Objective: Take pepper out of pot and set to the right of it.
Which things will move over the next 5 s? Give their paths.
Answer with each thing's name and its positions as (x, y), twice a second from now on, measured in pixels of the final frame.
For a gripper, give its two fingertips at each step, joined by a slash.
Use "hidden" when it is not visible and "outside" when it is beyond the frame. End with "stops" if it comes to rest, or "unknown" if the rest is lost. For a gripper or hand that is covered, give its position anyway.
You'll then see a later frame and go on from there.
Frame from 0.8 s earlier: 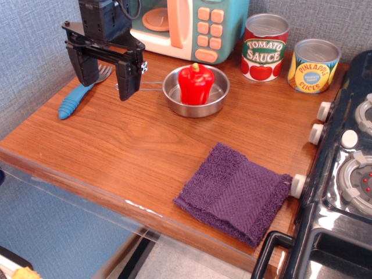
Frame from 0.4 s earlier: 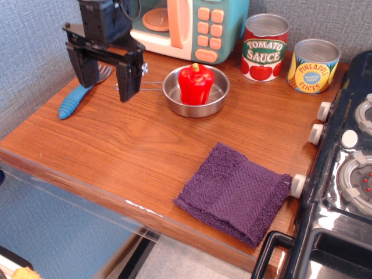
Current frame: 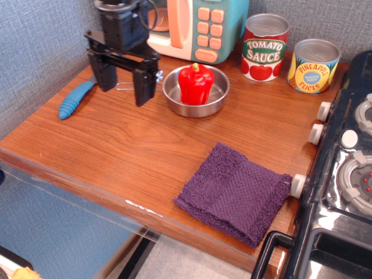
red bell pepper: (196, 85) (196, 85) (196, 85) (195, 86) (189, 86) (203, 49) (249, 65) (270, 97) (268, 105) (268, 106) (271, 106)
black robot gripper: (107, 90)/(141, 105) (141, 80)/(175, 94) (166, 73)/(199, 86) (174, 74)/(208, 86) (172, 85)/(205, 98) (186, 47)/(220, 60) (232, 64)/(265, 78) (255, 92)/(284, 111) (252, 98)/(282, 119) (238, 72)/(272, 92) (217, 30)/(257, 48)

